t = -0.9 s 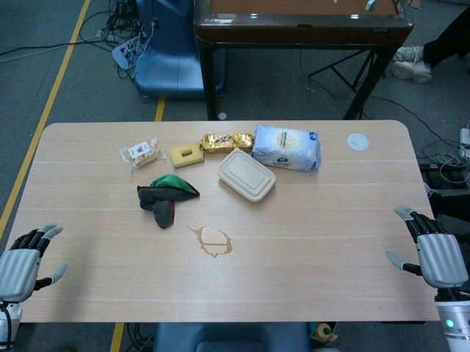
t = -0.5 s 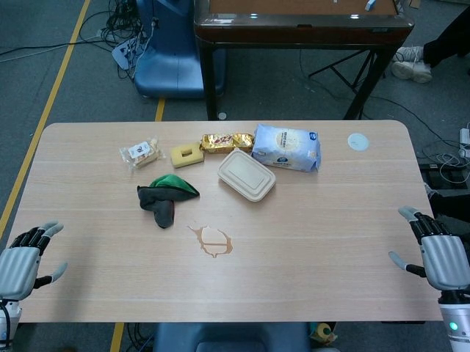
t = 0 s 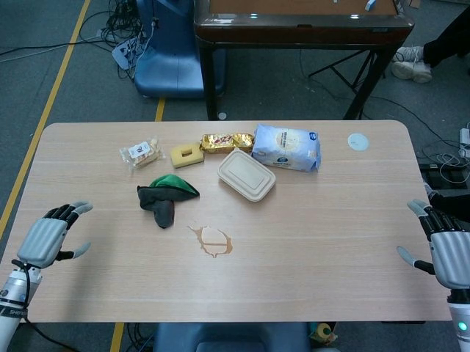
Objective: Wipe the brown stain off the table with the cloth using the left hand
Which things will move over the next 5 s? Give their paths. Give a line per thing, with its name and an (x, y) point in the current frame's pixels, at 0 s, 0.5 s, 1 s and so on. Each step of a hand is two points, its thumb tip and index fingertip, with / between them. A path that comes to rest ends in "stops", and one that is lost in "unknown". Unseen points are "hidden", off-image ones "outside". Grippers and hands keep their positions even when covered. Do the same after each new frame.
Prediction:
dark grey and green cloth: (166, 198) (166, 198) (166, 198) (166, 198) (166, 198) (162, 208) (178, 229) (204, 248) (217, 247) (197, 231) (197, 234)
left robot hand: (90, 243)/(92, 206) (123, 224)/(132, 185) (145, 212)/(158, 174) (155, 210)/(168, 174) (161, 212)/(174, 179) (164, 216)/(170, 196) (179, 236)/(187, 217) (205, 256)/(215, 236) (217, 253)/(228, 235) (197, 236)/(208, 220) (196, 239)/(207, 225)
right robot hand: (398, 248)/(408, 203) (401, 250)/(411, 206) (403, 253)/(414, 209) (406, 254)/(417, 210) (408, 255)/(421, 211) (408, 256)/(421, 212) stops

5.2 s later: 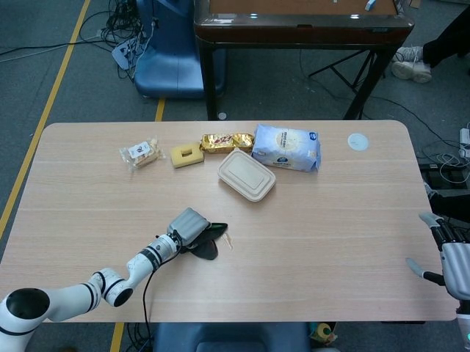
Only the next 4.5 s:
dark grey and green cloth: (199, 238) (213, 250) (195, 225) (193, 229) (220, 262) (197, 230) (165, 205) (164, 198) stops
left robot hand: (198, 243)/(209, 230) (212, 255)/(224, 241) (195, 230)/(206, 217) (194, 234)/(205, 221) (219, 267)/(231, 252) (198, 234)/(209, 219) (168, 209)/(178, 194) (164, 202)/(172, 163) (144, 203)/(143, 158) (96, 235)/(88, 189)
right robot hand: (407, 259)/(419, 214) (409, 259)/(423, 215) (409, 258)/(422, 214) (407, 258)/(420, 214) (409, 259)/(423, 215) (410, 259)/(424, 215) (411, 260)/(426, 216) (405, 259)/(419, 213) (401, 255)/(410, 210) (380, 252)/(380, 208)

